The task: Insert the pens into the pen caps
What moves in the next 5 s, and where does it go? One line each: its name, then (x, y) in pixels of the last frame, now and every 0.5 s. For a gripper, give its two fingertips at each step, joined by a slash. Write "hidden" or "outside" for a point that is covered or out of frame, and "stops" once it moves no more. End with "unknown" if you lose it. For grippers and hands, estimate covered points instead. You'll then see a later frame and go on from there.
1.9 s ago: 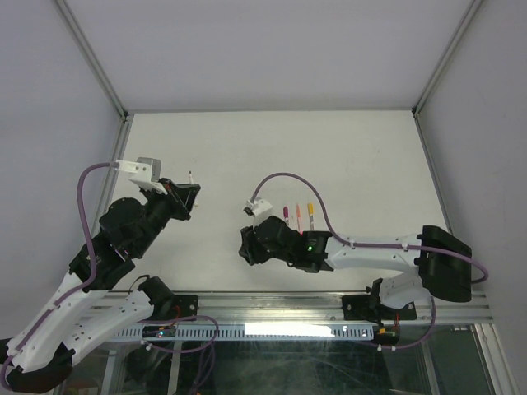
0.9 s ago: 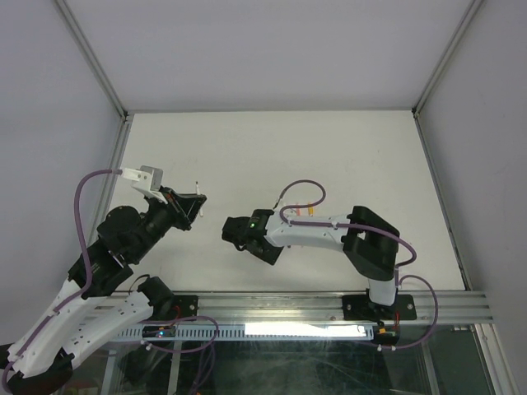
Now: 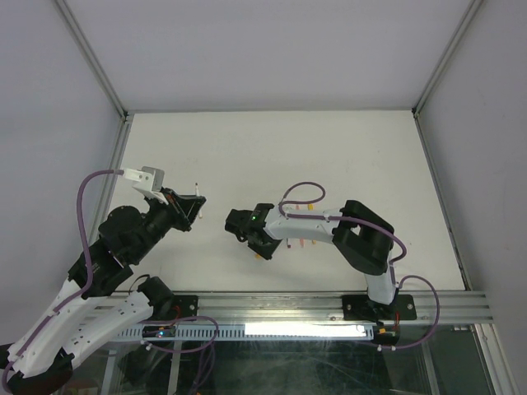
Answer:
white pen: (198, 201) (213, 198) (227, 196) (241, 198) (254, 203) (263, 206) stops
yellow pen cap: (259, 254) (267, 232) (276, 211) (280, 190) (272, 178) (267, 171) (266, 174) (264, 176) (264, 178) (264, 180) (264, 185)
robot's left gripper: (203, 197)/(204, 197) (203, 197)/(204, 197) (223, 194)/(224, 194) (256, 200)/(257, 201) (270, 206)/(271, 207) (267, 202)/(268, 203) stops
robot's right gripper: (261, 250)/(266, 254) (267, 250)/(267, 250) (276, 221)/(276, 221) (287, 173)/(288, 173) (272, 162)/(272, 162) (266, 169)/(267, 169) (265, 172)/(266, 172) (263, 174)/(264, 174) (263, 175)/(264, 174) (263, 178)/(264, 178) (264, 182)/(264, 182)

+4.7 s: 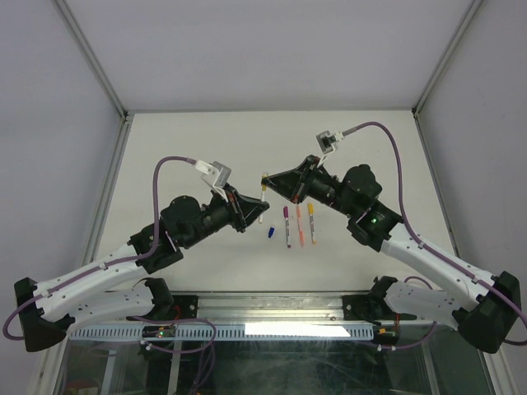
white pen: (263, 205) (262, 209) (262, 212) (258, 209) (255, 207) (253, 201) (252, 200) (251, 199) (260, 191) (269, 204) (259, 225)
yellow pen cap: (264, 181) (264, 188) (263, 194) (261, 193) (257, 190) (254, 184) (251, 184) (248, 184) (259, 174) (269, 188) hidden
robot's left gripper: (266, 202)/(267, 202) (268, 203)/(269, 204) (265, 207)/(266, 208) (262, 204)/(263, 205) (252, 218)/(253, 219) (256, 188)/(258, 189) (243, 174)/(244, 176) (255, 195)/(256, 197) (265, 190)/(266, 191) (272, 207)/(274, 207) (259, 229)/(261, 229)
robot's right gripper: (263, 179)/(264, 179) (264, 185)/(264, 185) (261, 194)/(261, 194) (258, 194)/(258, 194) (251, 210)/(252, 210) (250, 181)/(254, 178) (270, 191)/(279, 181) (274, 211)/(285, 201) (274, 204)/(290, 196) (297, 208)/(318, 210) (306, 208)/(326, 212)

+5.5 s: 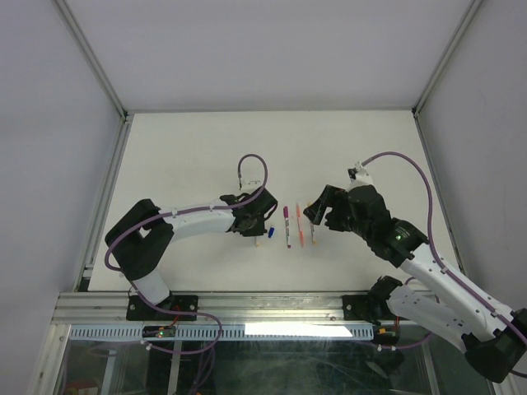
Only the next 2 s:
robot's left gripper: (257, 233)/(259, 233) (254, 230)/(263, 229) (228, 185)/(255, 181) (195, 184)/(224, 181) (182, 195)/(211, 190)
robot's right gripper: (306, 210)/(326, 214) (305, 210)/(326, 215) (300, 208)/(327, 210) (312, 196)/(340, 194) (320, 202)/(348, 201)

